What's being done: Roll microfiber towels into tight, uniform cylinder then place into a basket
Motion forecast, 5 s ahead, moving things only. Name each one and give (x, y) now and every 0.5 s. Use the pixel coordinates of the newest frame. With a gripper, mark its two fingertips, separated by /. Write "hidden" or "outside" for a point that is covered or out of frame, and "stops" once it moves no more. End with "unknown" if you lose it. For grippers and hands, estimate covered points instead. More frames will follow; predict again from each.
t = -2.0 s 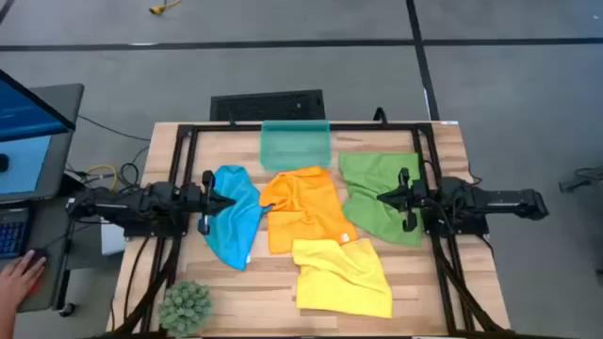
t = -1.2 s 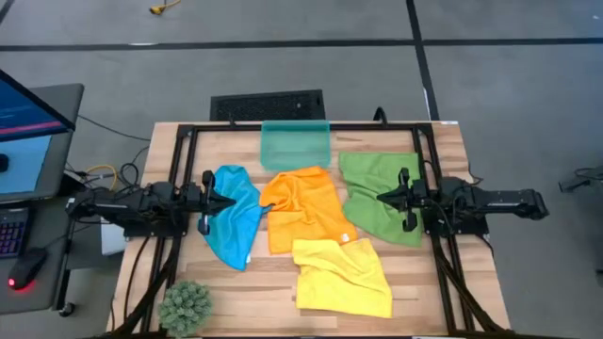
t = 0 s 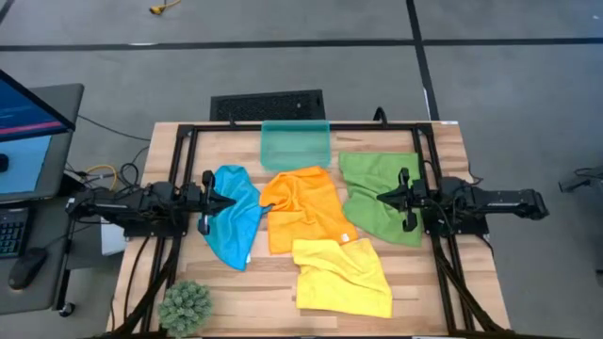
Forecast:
robot's right gripper: (377, 199)/(377, 197) (377, 199)/(377, 197) (377, 199)/(377, 197) (377, 199)/(377, 197) (377, 199)/(377, 197) (377, 199)/(377, 197) (377, 199)/(377, 197) (377, 199)/(377, 197) (379, 196)/(378, 194) (386, 189)/(386, 187) (403, 179)/(401, 169)

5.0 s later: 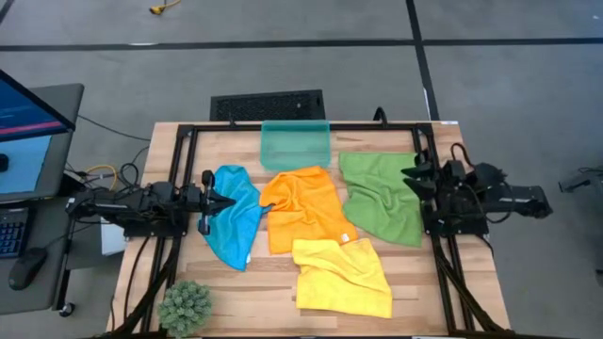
yellow microfiber towel: (340, 277) (340, 277) (340, 277) (340, 277) (340, 277) (340, 277) (340, 277) (340, 277) (340, 277) (341, 273) (343, 260)
robot's right gripper: (403, 179)/(401, 169) (373, 216)/(368, 200) (362, 244)/(359, 233) (358, 248)/(356, 238) (359, 243)/(359, 232) (363, 246)/(363, 233) (363, 246)/(364, 237) (364, 243)/(365, 243) (357, 250)/(357, 249) (355, 228)/(355, 228) (359, 199)/(359, 198)

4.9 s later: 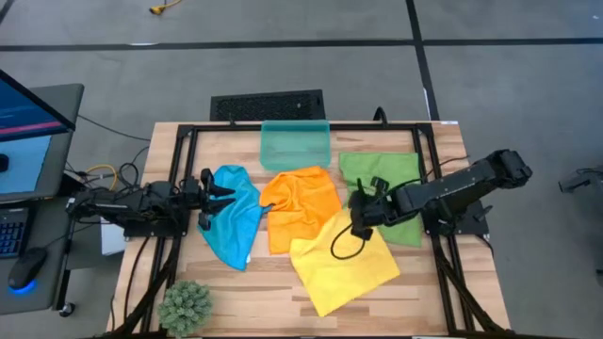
robot's left gripper: (236, 192)/(236, 199) (234, 195)/(233, 202) (241, 194)/(241, 202) (268, 200)/(267, 213) (293, 220)/(295, 230) (290, 225)/(294, 234) (292, 228)/(297, 237) (296, 233)/(301, 241) (297, 231)/(301, 239) (299, 235)/(300, 235) (300, 235)/(300, 235)

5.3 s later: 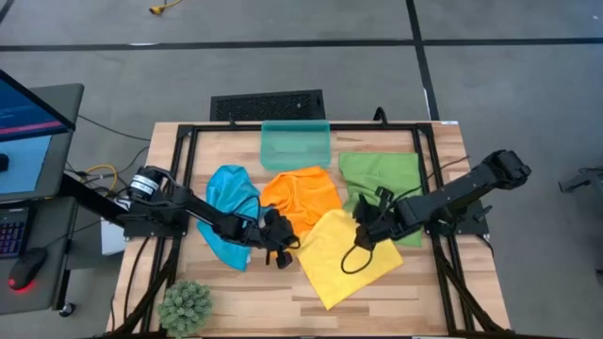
yellow microfiber towel: (344, 257) (339, 260) (326, 263) (319, 277) (314, 289) (314, 293) (313, 301) (309, 312) (309, 293) (308, 277) (307, 267)
robot's left gripper: (299, 240)/(299, 240) (292, 237)/(292, 237) (285, 240)/(285, 240) (269, 262)/(269, 262) (258, 275)/(258, 275) (253, 278)/(253, 278) (253, 290)/(253, 290) (249, 297)/(249, 297) (262, 278)/(262, 278) (267, 244)/(267, 244) (270, 222)/(270, 222)
robot's right gripper: (360, 216)/(360, 215) (357, 234)/(357, 233) (357, 252)/(357, 252) (366, 275)/(366, 275) (372, 295)/(371, 295) (375, 302)/(375, 302) (384, 314)/(384, 314) (369, 329)/(369, 329) (363, 287)/(363, 287) (358, 262)/(358, 262) (357, 237)/(357, 236)

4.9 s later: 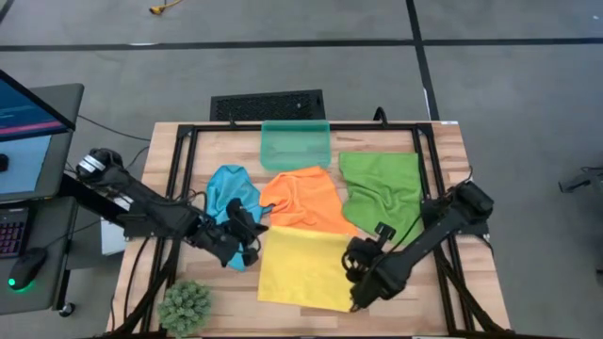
orange microfiber towel: (305, 212) (305, 212) (305, 212) (305, 212) (305, 212) (305, 212) (306, 211) (313, 208) (328, 199) (339, 190) (345, 183)
robot's left gripper: (269, 227)/(269, 227) (264, 213)/(265, 214) (266, 222)/(268, 230) (283, 265)/(282, 273) (287, 271)/(286, 279) (284, 280)/(282, 288) (281, 280)/(280, 287) (275, 286)/(275, 294) stops
robot's right gripper: (360, 240)/(360, 240) (353, 228)/(354, 227) (358, 226)/(362, 217) (357, 205)/(361, 195) (338, 184)/(340, 177) (310, 191)/(310, 190) (311, 205)/(311, 205) (324, 191)/(324, 191) (360, 177)/(360, 177) (371, 163)/(371, 162) (368, 161)/(369, 161)

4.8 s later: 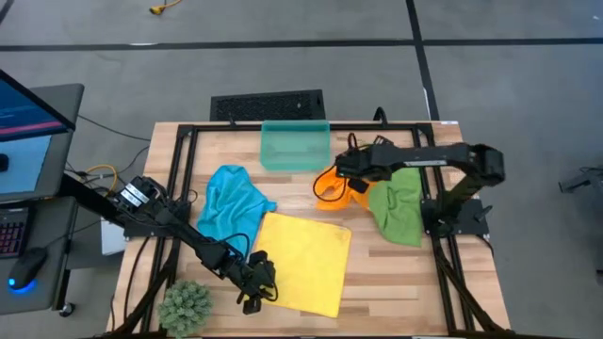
orange microfiber towel: (345, 184) (345, 181) (348, 177) (352, 173) (356, 170) stops
robot's left gripper: (274, 288)/(273, 296) (274, 288)/(273, 296) (278, 282)/(277, 290) (278, 286)/(277, 294) (278, 286)/(277, 294) (277, 283)/(276, 292) (265, 290)/(263, 299) (258, 297)/(256, 306) (253, 289)/(251, 297) (253, 290)/(252, 297) (255, 297)/(255, 297)
robot's right gripper: (367, 161)/(368, 160) (351, 181)/(351, 180) (342, 191)/(342, 191) (357, 180)/(357, 180) (359, 178)/(360, 177) (349, 207)/(350, 206) (342, 273)/(342, 270) (331, 304)/(327, 291) (329, 313)/(324, 300) (330, 319)/(325, 305) (334, 326)/(329, 312)

